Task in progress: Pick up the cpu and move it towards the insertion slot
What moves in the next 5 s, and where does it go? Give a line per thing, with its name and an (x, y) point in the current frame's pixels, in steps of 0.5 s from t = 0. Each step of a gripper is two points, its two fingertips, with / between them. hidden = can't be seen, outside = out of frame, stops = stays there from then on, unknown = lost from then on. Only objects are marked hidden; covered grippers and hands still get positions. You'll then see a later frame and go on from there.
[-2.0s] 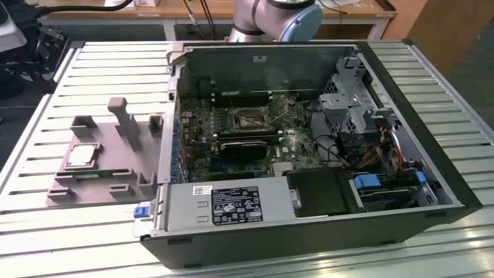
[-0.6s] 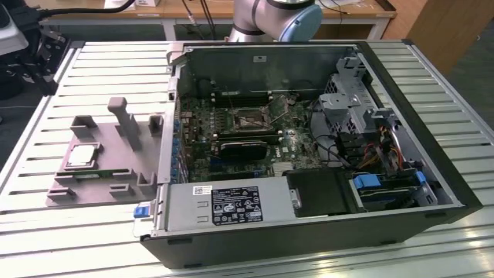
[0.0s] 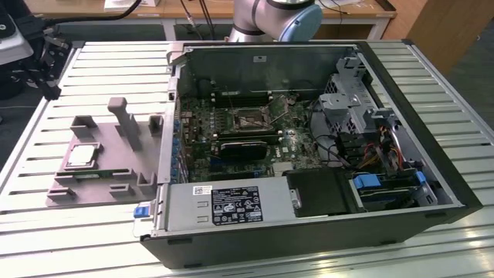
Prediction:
gripper: (50, 100)/(56, 99) (53, 103)/(59, 103) (56, 107)/(62, 107) (59, 111)/(64, 110) (61, 115)/(66, 114) (61, 119)/(66, 118) (60, 122)/(66, 121) (60, 126)/(66, 125) (62, 129)/(67, 128) (63, 132)/(68, 132) (64, 136)/(70, 135)

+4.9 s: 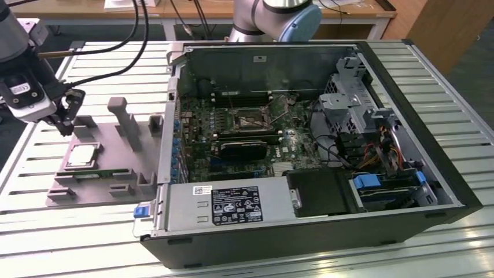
gripper: (64, 135)/(69, 134) (66, 139)/(71, 138) (67, 142)/(72, 141) (69, 145)/(74, 144) (70, 148)/(76, 148) (72, 151)/(77, 150) (73, 154)/(79, 153) (75, 157)/(80, 156) (73, 157)/(82, 156) (72, 157)/(84, 156) (69, 157)/(86, 156)

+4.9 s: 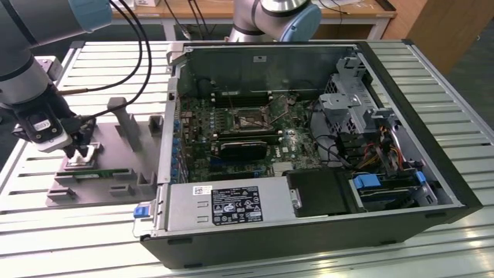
gripper: (70, 158)/(85, 156) (64, 157)/(91, 155) (63, 157)/(92, 156) (64, 158)/(93, 156) (65, 158)/(94, 157) stops

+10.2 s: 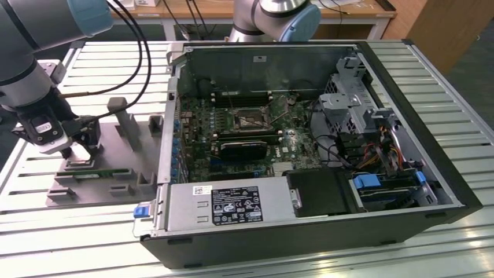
silver square CPU: (80, 153) (81, 154) (81, 155) (82, 155) (82, 155) (82, 155) (82, 155) (81, 154) (78, 151) (76, 148) (72, 143)
gripper: (67, 158)/(93, 156) (66, 158)/(94, 157) (66, 159)/(95, 157) (66, 159)/(96, 158) (67, 160)/(96, 158) (68, 160)/(94, 158) (69, 159)/(94, 158) (69, 158)/(94, 157) (66, 155)/(92, 154) (63, 152)/(89, 151) (60, 148)/(85, 147)

